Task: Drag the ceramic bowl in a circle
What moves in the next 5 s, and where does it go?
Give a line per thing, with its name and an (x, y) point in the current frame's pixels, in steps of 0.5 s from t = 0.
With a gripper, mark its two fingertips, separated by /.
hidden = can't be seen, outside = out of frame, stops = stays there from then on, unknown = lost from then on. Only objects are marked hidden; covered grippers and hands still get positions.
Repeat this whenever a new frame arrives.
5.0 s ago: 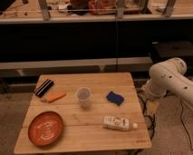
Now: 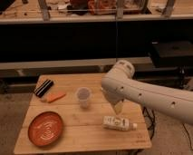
robot's right gripper: (113, 110)/(98, 91) (109, 111)/(92, 93) (104, 110)/(86, 94) (99, 109)/(80, 95) (94, 109)/(73, 97) (89, 108)/(68, 99) (85, 109)/(63, 101) (81, 110)/(60, 104) (78, 112)/(57, 107) (76, 113)/(54, 109) (73, 114)/(51, 112)

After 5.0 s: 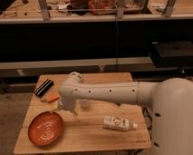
robot's right gripper: (73, 114)/(51, 112) (72, 115)/(49, 114) (71, 116)/(49, 115) (71, 116)/(49, 116) (71, 116)/(49, 117) (71, 116)/(49, 117) (70, 117)/(49, 117) (70, 117)/(48, 118) stops

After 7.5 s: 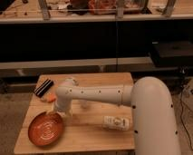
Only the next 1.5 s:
robot's right gripper: (67, 117)/(46, 115) (67, 117)/(46, 115) (64, 117)/(46, 118) (63, 118)/(48, 119)

